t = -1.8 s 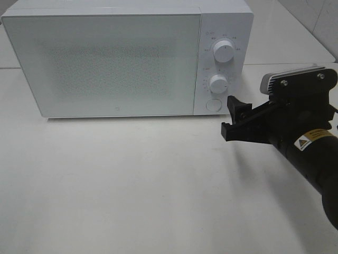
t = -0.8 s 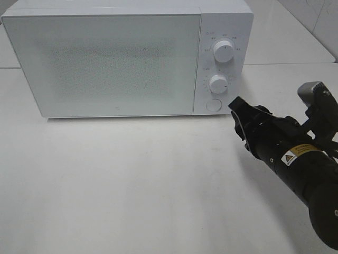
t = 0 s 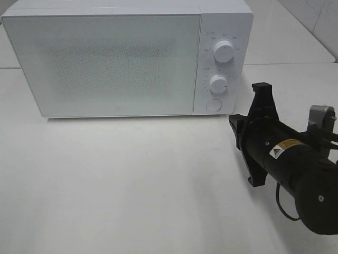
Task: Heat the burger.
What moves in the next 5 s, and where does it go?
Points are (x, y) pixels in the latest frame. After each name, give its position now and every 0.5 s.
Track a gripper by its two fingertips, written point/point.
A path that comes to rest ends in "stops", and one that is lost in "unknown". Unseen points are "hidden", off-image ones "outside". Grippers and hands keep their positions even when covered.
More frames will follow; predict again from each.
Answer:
white microwave door: (108, 66) (108, 66) (108, 66) (108, 66) (108, 66) (108, 67) (96, 85) (76, 106) (66, 114) stops
right gripper: (230, 116)/(231, 120) (218, 113)/(219, 116) (213, 107)/(214, 109) (212, 105)/(213, 108) (211, 103)/(212, 106) (211, 101)/(212, 104) (211, 101)/(212, 103) (211, 101)/(212, 103) (212, 102)/(213, 105) (213, 113)/(214, 116) (211, 131)/(212, 134)

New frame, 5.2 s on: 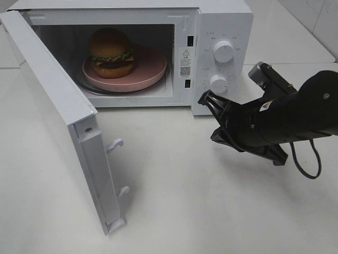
right gripper: (211, 136)/(213, 139) (222, 149)/(224, 152) (231, 129)/(235, 132) (235, 124)/(246, 121) (231, 130)/(247, 126) (205, 127)/(221, 122) (175, 119)/(190, 113) (152, 110)/(164, 101) (138, 108)/(148, 97) (139, 102)/(149, 90) (140, 97)/(148, 85)

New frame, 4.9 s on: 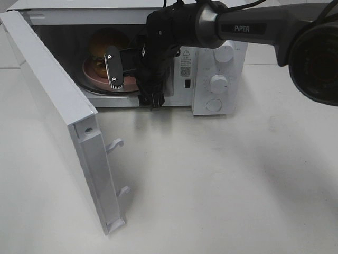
pink plate: (125, 68) (124, 70) (122, 71) (121, 74) (119, 81) (120, 83) (127, 86) (144, 96) (171, 112) (201, 129) (250, 141)
burger: (111, 53) (110, 55) (110, 57) (108, 61) (104, 70) (104, 70) (112, 70) (128, 79) (152, 91) (179, 104) (224, 112)
right gripper: (140, 97)/(149, 85) (138, 97)/(145, 87) (136, 96)/(140, 88) (135, 98)/(138, 92) (144, 104)/(144, 99) (148, 106)/(148, 100) (157, 110)/(155, 104) (174, 123)/(172, 116) (204, 146)/(199, 137) (239, 172)/(231, 160) (286, 192)/(277, 178)

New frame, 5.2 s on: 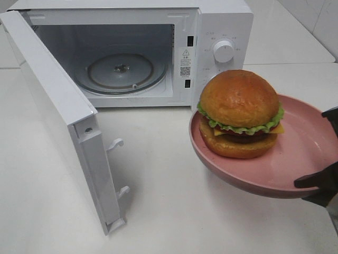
pink plate: (268, 144) (318, 131) (336, 129) (337, 136) hidden hidden hidden (337, 192) stops
burger: (240, 114) (295, 98) (332, 98) hidden hidden hidden hidden hidden hidden hidden hidden
right gripper: (302, 198)/(294, 184) outside outside outside outside (337, 204)/(337, 193) (337, 214)/(337, 204) (334, 217)/(337, 206) (330, 214)/(337, 203) (316, 208)/(337, 195) (325, 219)/(337, 201)

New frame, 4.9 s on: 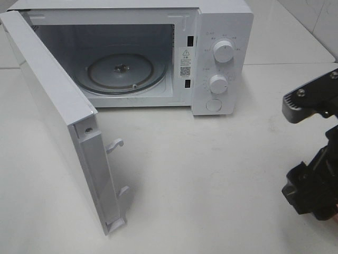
right gripper: (322, 217)/(337, 201) (337, 225)/(333, 201) outside outside outside outside outside outside outside outside outside

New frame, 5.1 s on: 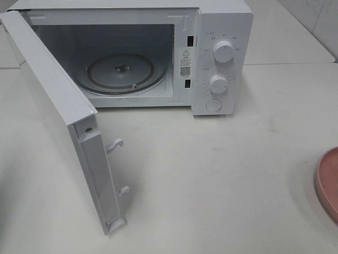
white microwave door: (66, 114) (66, 114) (66, 114) (71, 109) (101, 86) (107, 74) (108, 70) (108, 66) stops
left gripper: outside outside outside (31, 90)/(34, 93) (78, 69)/(81, 71) (109, 59)/(112, 62) (133, 53)/(136, 56) (156, 48)/(160, 50) (171, 61)/(175, 64) (190, 99)/(194, 103) (189, 142)/(191, 147)

